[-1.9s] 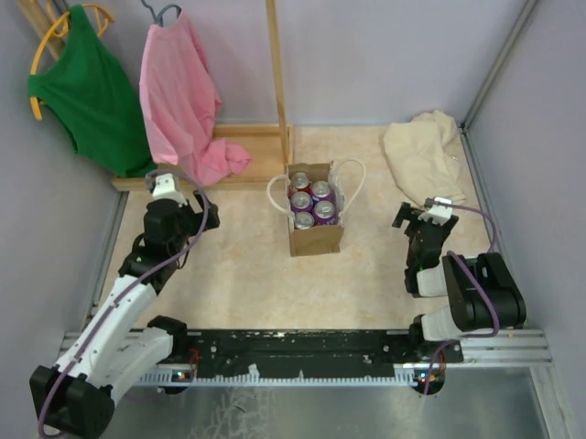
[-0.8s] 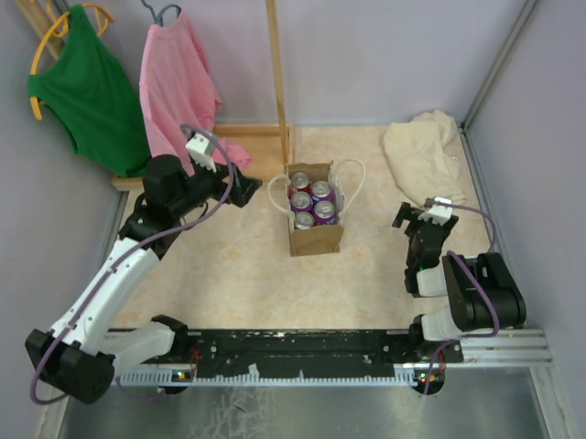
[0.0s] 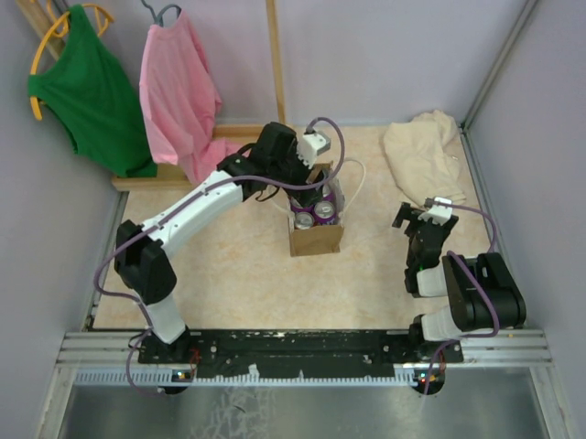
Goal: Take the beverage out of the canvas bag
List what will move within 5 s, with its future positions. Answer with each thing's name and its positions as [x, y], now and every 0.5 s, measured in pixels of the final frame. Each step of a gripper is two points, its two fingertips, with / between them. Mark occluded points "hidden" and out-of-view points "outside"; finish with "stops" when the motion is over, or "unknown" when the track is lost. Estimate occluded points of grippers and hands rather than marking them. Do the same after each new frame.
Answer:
purple soda can: [324, 218] [324, 218] hidden hidden [324, 218] [324, 218] [324, 218] [324, 218] [324, 218] [323, 205] [315, 181]
robot's left gripper: [303, 178]/[322, 199] [317, 198]/[330, 218] [319, 206]/[332, 227] [317, 202]/[332, 223] [320, 203]/[333, 221] [321, 203]/[334, 219] [319, 203]/[332, 219] [318, 203]/[331, 219] [318, 203]/[331, 218] [315, 187]/[329, 202] [317, 145]/[317, 145]

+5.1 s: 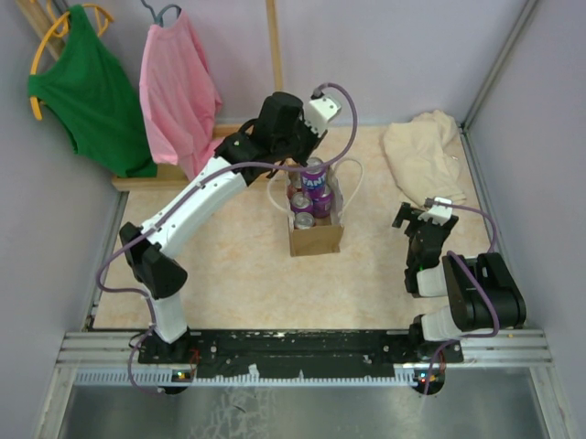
purple soda can: [313, 177] [313, 177] [313, 177] [313, 177] [312, 175] [308, 166] [289, 152] [247, 156] [252, 181] [257, 197] [258, 199]
robot's left gripper: [315, 145]/[315, 145] [301, 144]/[323, 165] [299, 152]/[323, 174] [297, 163]/[319, 181] [300, 164]/[317, 179] [297, 160]/[314, 175] [276, 134]/[296, 147] [225, 136]/[248, 144] [240, 190]/[259, 196] [245, 190]/[264, 196] [247, 191]/[266, 197]

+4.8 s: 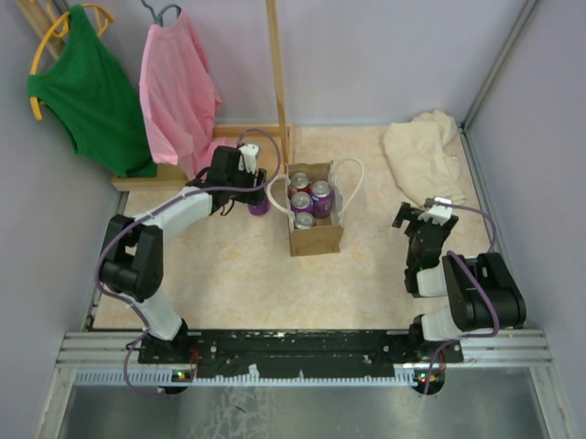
red cola can: [304, 227] [304, 227] [304, 227] [304, 227] [304, 227] [304, 227] [304, 227] [304, 227] hidden [309, 222] [314, 209]
robot's left gripper: [246, 190]/[265, 196] [244, 193]/[270, 201] [239, 174]/[267, 183] [275, 122]/[302, 145] [296, 180]/[310, 199] [295, 209]/[306, 224] [294, 212]/[309, 231] [293, 211]/[311, 231] [300, 221]/[312, 234] [299, 221]/[312, 235] [307, 196]/[321, 212]

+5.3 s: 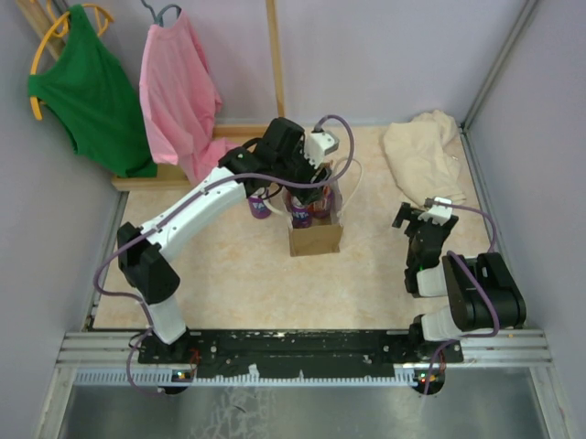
red cola can: [318, 196] [314, 173] [274, 147] [236, 155] [227, 194] [224, 202] stops
robot's left gripper: [309, 181]/[322, 197] [308, 160]/[323, 176] [255, 130]/[274, 140] [225, 146]/[246, 155] [215, 197]/[236, 201] [211, 194]/[231, 196] [214, 198]/[234, 199] [209, 197]/[237, 197] [213, 160]/[242, 166] [279, 153]/[300, 171] [309, 155]/[325, 177]

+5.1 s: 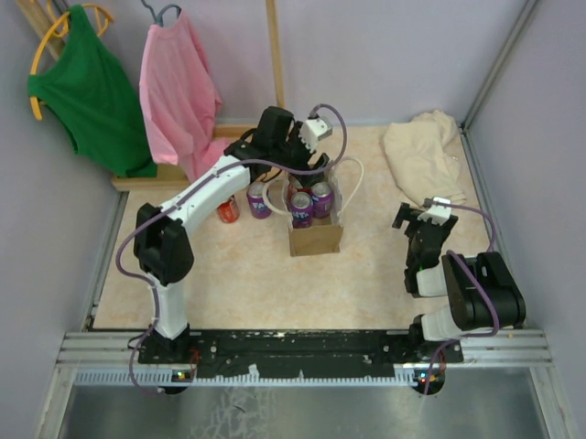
purple soda can: [301, 209] [301, 209] [301, 209] [301, 209] [301, 209] [301, 209] [301, 209] [301, 209] [301, 209] [297, 203] [294, 182]
robot's left gripper: [309, 157]/[325, 179] [313, 164]/[326, 186] [312, 168]/[326, 192] [302, 166]/[319, 187] [293, 184]/[312, 202] [291, 194]/[310, 211] [292, 198]/[311, 214] [295, 200]/[310, 215] [293, 199]/[309, 213] [288, 188]/[305, 203] [285, 165]/[303, 181]

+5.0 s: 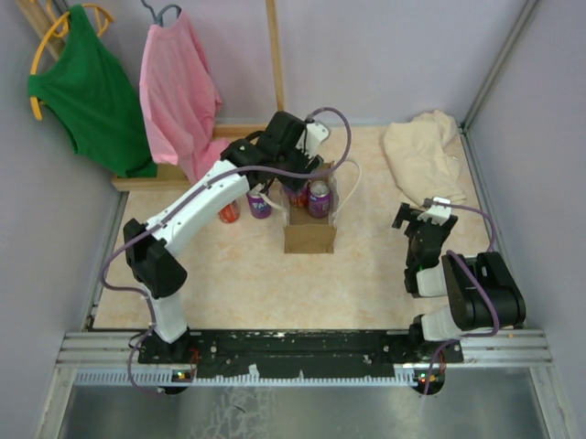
purple soda can: [294, 181] hidden hidden [235, 203] [250, 225] [253, 229] stops
robot's left gripper: [285, 164]/[303, 181] [261, 113]/[284, 130] [213, 142]/[238, 154] [219, 193]/[242, 203] [238, 213]/[258, 222] [242, 220]/[262, 228] [239, 217]/[266, 228] [232, 170]/[263, 183] [280, 145]/[302, 170] [302, 159]/[319, 183] [308, 168]/[323, 192]

